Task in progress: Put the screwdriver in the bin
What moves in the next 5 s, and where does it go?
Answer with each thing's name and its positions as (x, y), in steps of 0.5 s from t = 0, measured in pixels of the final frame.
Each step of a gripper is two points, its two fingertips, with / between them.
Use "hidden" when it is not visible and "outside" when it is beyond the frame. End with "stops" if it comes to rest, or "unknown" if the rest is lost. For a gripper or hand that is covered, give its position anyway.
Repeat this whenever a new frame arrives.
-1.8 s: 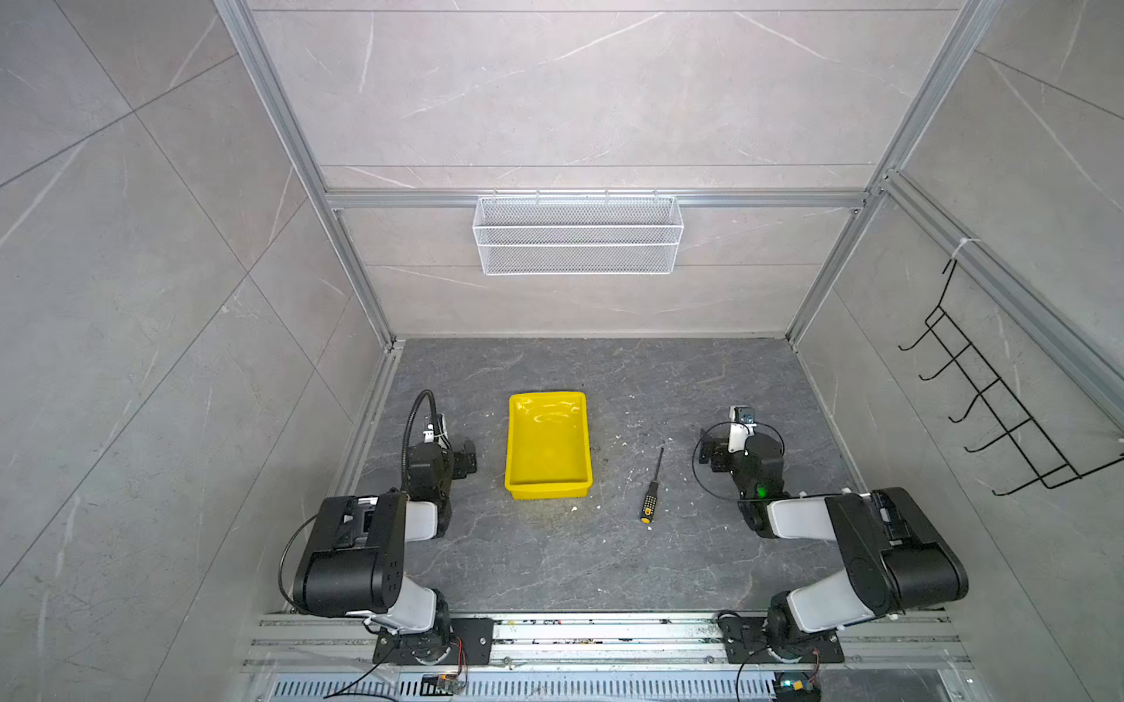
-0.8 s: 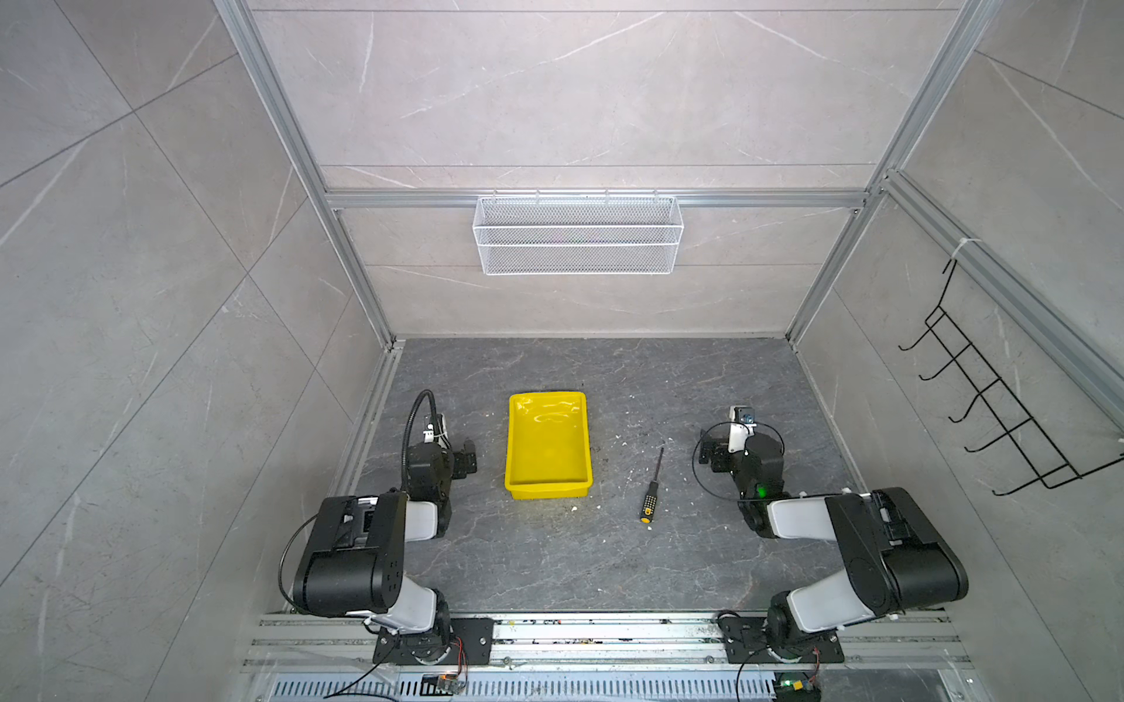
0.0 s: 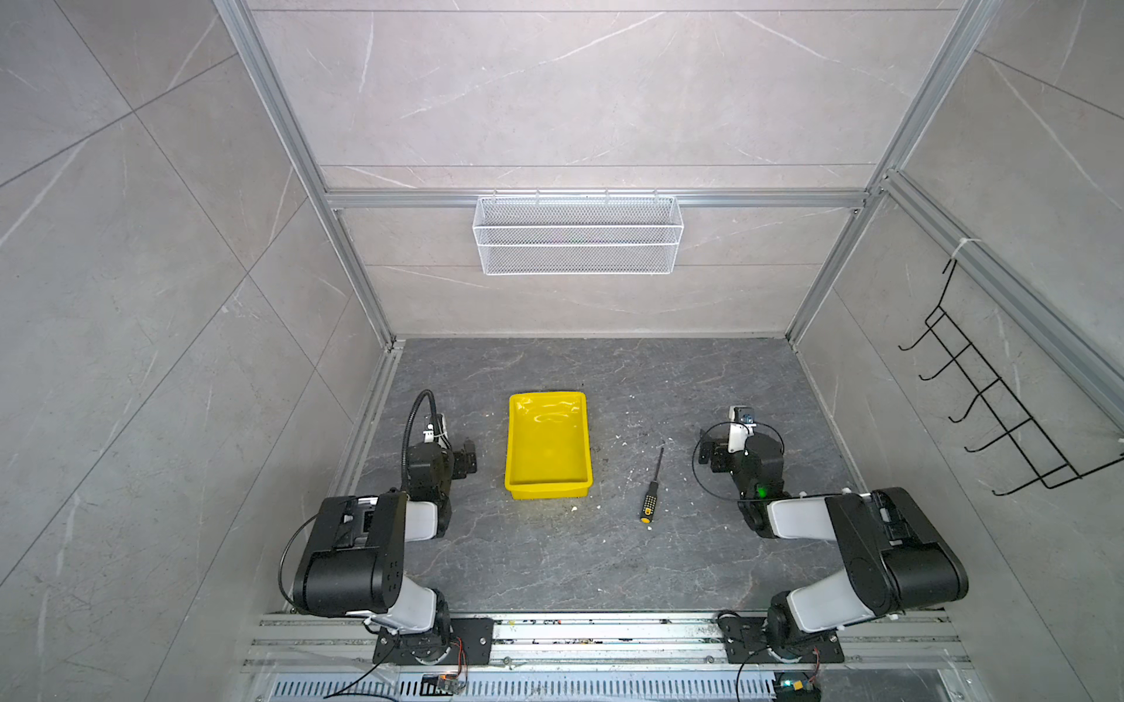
left gripper: (427, 442)/(469, 442) (427, 442)/(469, 442) (427, 443)/(470, 443) (425, 436)/(469, 436) (447, 415)/(490, 419) (457, 408)/(497, 412) (450, 419)/(488, 418) (448, 425)/(485, 419) (446, 429)/(483, 420) (443, 436)/(477, 425) (438, 453)/(466, 439)
right gripper: (706, 433)/(748, 433) (706, 433)/(748, 433) (713, 427)/(757, 429) (733, 382)/(780, 388) (748, 397)/(786, 380) (740, 435)/(768, 408) (702, 473)/(724, 449) (670, 488)/(687, 463) (650, 496)/(668, 480) (639, 504)/(661, 499) (640, 500)/(652, 500)

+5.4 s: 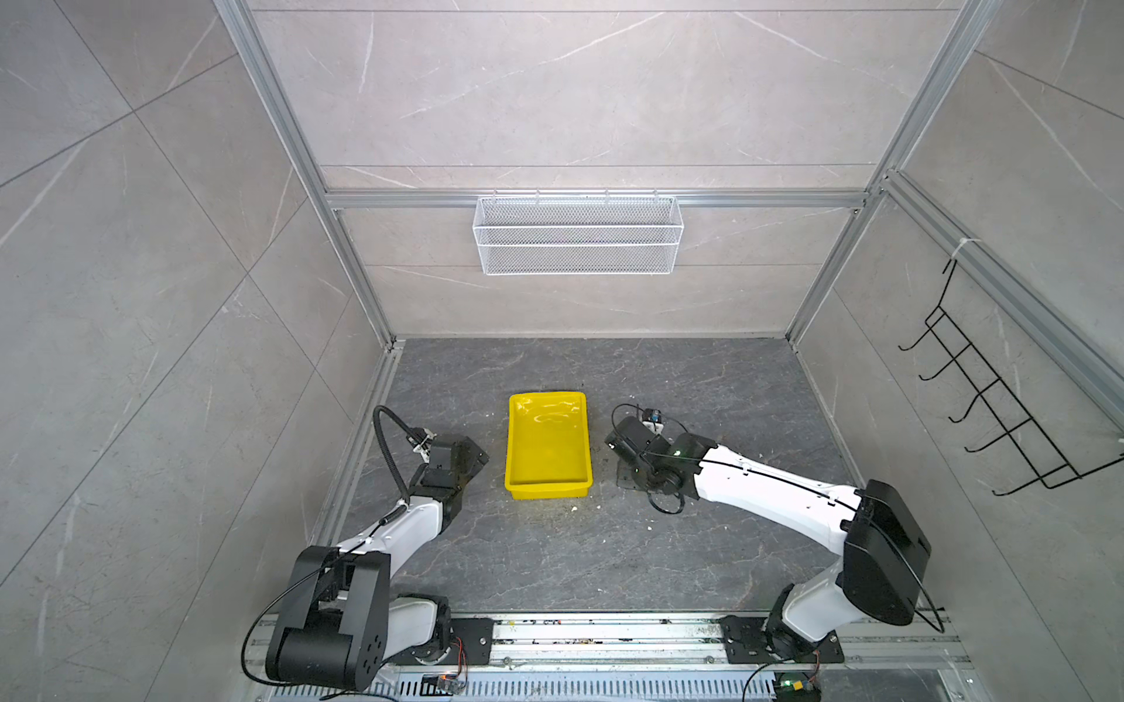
right gripper: (623, 476)/(634, 476) (567, 453)/(578, 453) (532, 455)/(542, 455) (517, 446)/(533, 446) (559, 445)/(586, 445) (662, 460)/(703, 456) (709, 455)/(757, 453) (726, 444)/(772, 446) (728, 435)/(775, 441) (719, 433)/(764, 438) (711, 432)/(755, 435)

